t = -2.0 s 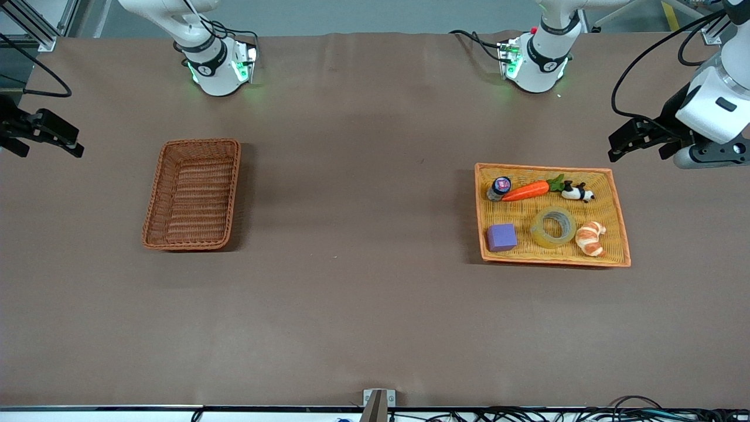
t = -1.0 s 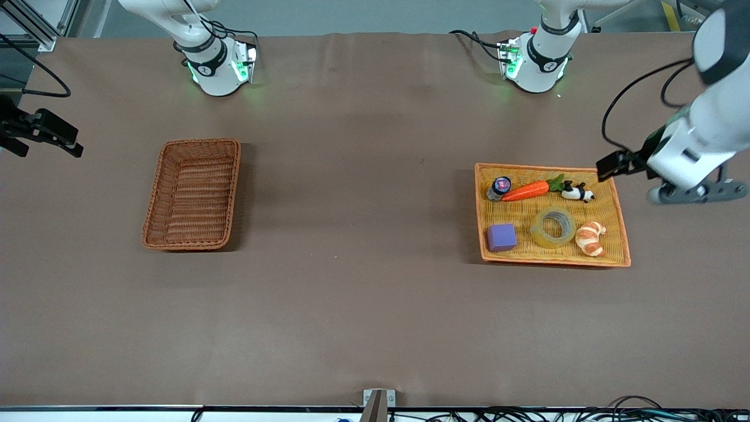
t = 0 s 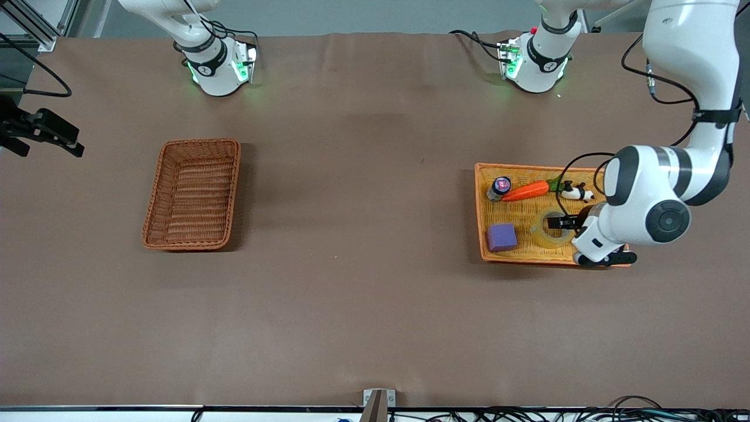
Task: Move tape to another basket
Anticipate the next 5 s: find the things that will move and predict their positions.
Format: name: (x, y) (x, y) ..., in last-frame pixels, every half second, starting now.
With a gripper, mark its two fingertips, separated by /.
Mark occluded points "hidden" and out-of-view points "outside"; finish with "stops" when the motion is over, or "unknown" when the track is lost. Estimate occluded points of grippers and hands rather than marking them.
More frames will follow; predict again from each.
roll of yellowish tape: (552, 227) (552, 227) (553, 225) (555, 221) (530, 210) (447, 185) (404, 172) (337, 206) stops
robot's left gripper: (554, 222)/(586, 220) (550, 226)/(580, 224) (552, 223)/(573, 222) (562, 222)/(569, 221) (559, 205)/(568, 205) (472, 178)/(480, 180) (384, 185)/(392, 186) (360, 204)/(367, 205) (345, 203)/(355, 203) (346, 199)/(370, 200) (400, 210)/(434, 208)
robot's right gripper: (29, 152)/(79, 152) (29, 151)/(80, 152) (30, 150)/(80, 151) (30, 150)/(81, 151) (31, 150)/(81, 150) (30, 150)/(80, 151) (28, 155)/(78, 156) (32, 168)/(81, 169) (54, 186)/(100, 186) (92, 201)/(134, 199) (190, 208)/(228, 205)

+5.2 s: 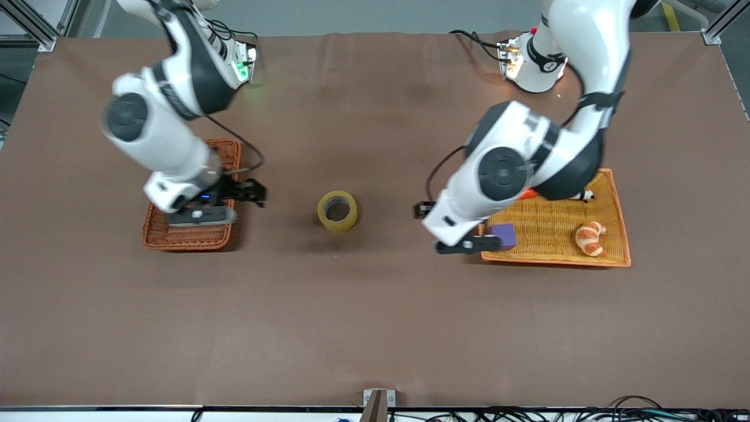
roll of yellowish tape: (337, 211) (337, 211) (337, 211) (339, 211) (341, 211) (326, 211) (286, 209) (202, 199) (176, 190) (189, 193) (197, 195)
robot's left gripper: (427, 215)/(464, 212) (521, 216)/(563, 212) (597, 193)/(639, 188) (611, 167)/(653, 163) (609, 178)/(654, 176) (605, 181)/(650, 179) (601, 181)/(646, 179) (611, 181)/(656, 178) (618, 182)/(664, 178) (617, 183)/(663, 179) (628, 185)/(674, 180)
robot's right gripper: (226, 207)/(262, 204) (300, 202)/(332, 201) (315, 202)/(346, 201) (319, 204)/(345, 202) (318, 208)/(338, 207) (325, 210)/(332, 211) (260, 209)/(268, 210) (173, 197)/(182, 197) (154, 191)/(162, 191) (170, 193)/(177, 192) (166, 199)/(185, 198)

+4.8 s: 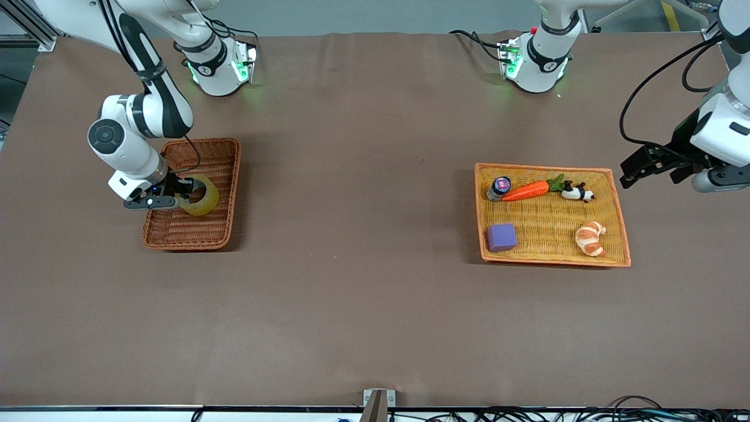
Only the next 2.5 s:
robot's left gripper: (624, 185)/(670, 180) (627, 183)/(673, 178) (618, 172)/(665, 168) (614, 165)/(660, 162) stops
robot's right gripper: (174, 196)/(185, 195) (131, 203)/(166, 202) (61, 188)/(105, 189) (7, 154)/(60, 156) stops

